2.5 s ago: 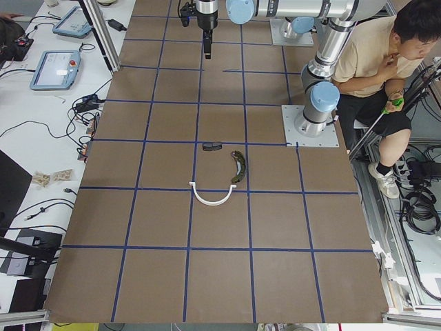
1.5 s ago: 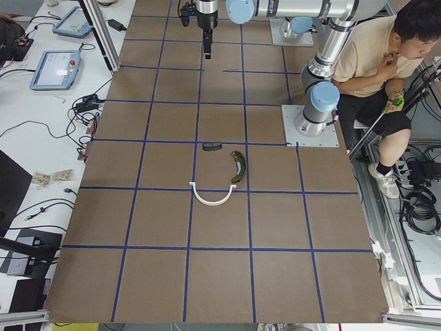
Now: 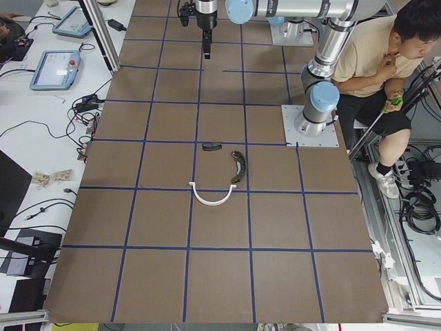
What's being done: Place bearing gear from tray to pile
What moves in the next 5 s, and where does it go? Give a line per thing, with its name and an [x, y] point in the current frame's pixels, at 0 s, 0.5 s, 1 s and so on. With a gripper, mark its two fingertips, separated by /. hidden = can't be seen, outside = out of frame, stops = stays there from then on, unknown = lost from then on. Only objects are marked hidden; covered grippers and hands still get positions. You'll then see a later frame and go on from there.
small black bearing gear: hidden hidden hidden hidden hidden hidden hidden hidden hidden [212, 60] [209, 69]
robot's right gripper: outside outside outside outside outside outside outside [216, 8]/[216, 7] [214, 39]/[214, 37] [212, 63]/[213, 61] [210, 70]/[211, 66]

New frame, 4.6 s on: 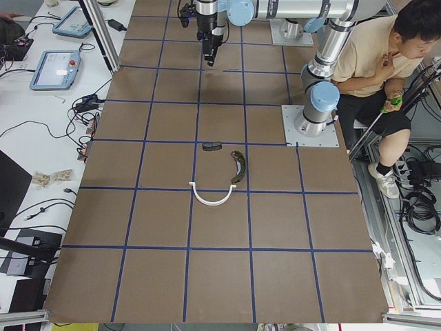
small black bearing gear: [211, 65] [208, 71] [208, 72] [208, 72] [208, 72] [208, 72] hidden [208, 72] [208, 72] [205, 73] [197, 81]
robot's left gripper: [207, 60]/[208, 47] [207, 60]/[208, 47] [208, 61]/[208, 47] [205, 62]/[206, 48] [205, 59]/[207, 46] [207, 69]/[209, 58] [209, 76]/[211, 65] [208, 75]/[209, 68] [207, 75]/[208, 69] [207, 74]/[207, 71] [197, 80]/[198, 77]
robot's right gripper: [211, 66]/[212, 64] [208, 68]/[210, 61] [206, 35]/[207, 26] outside outside outside outside outside outside outside [225, 8]/[224, 6]

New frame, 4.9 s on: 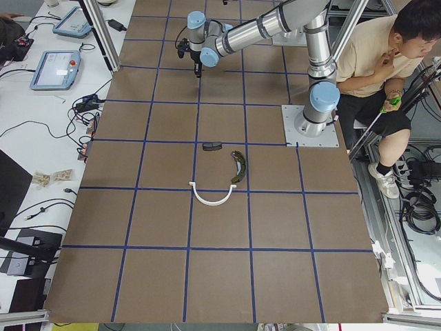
small black bearing gear: [198, 75] [193, 107] [194, 131] [200, 152] [202, 160] stops
small black bearing gear: [225, 3] [219, 27] [211, 46] [203, 64] [201, 69] hidden hidden hidden hidden hidden [197, 76]
robot's left gripper: [199, 77]/[200, 74] [192, 107]/[193, 103] [195, 142]/[197, 138] [203, 158]/[204, 154] [199, 156]/[203, 145] [192, 126]/[197, 115] [196, 91]/[198, 80] [200, 75]/[199, 65] [201, 75]/[201, 65] [201, 76]/[200, 67] [199, 74]/[199, 71]
robot's right gripper: [225, 3]/[224, 1] [219, 28]/[219, 26] [209, 54]/[210, 51] [201, 69]/[202, 66] [197, 66]/[200, 59] [189, 24]/[192, 15] outside outside outside stops

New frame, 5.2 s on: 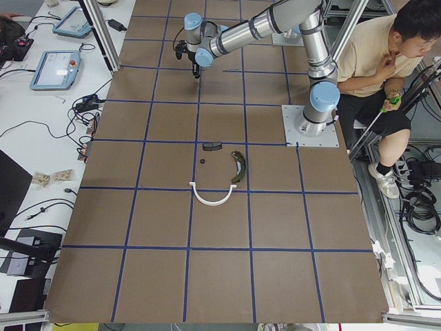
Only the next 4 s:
small black bearing gear: [197, 76] [192, 89] hidden hidden hidden [201, 165] stops
robot's left gripper: [197, 78]/[197, 75] [192, 113]/[193, 110] [199, 157]/[201, 153] [206, 172]/[207, 168] [203, 170]/[205, 166] [198, 167]/[200, 163] [194, 166]/[199, 154] [189, 121]/[195, 107] [201, 71]/[205, 58]

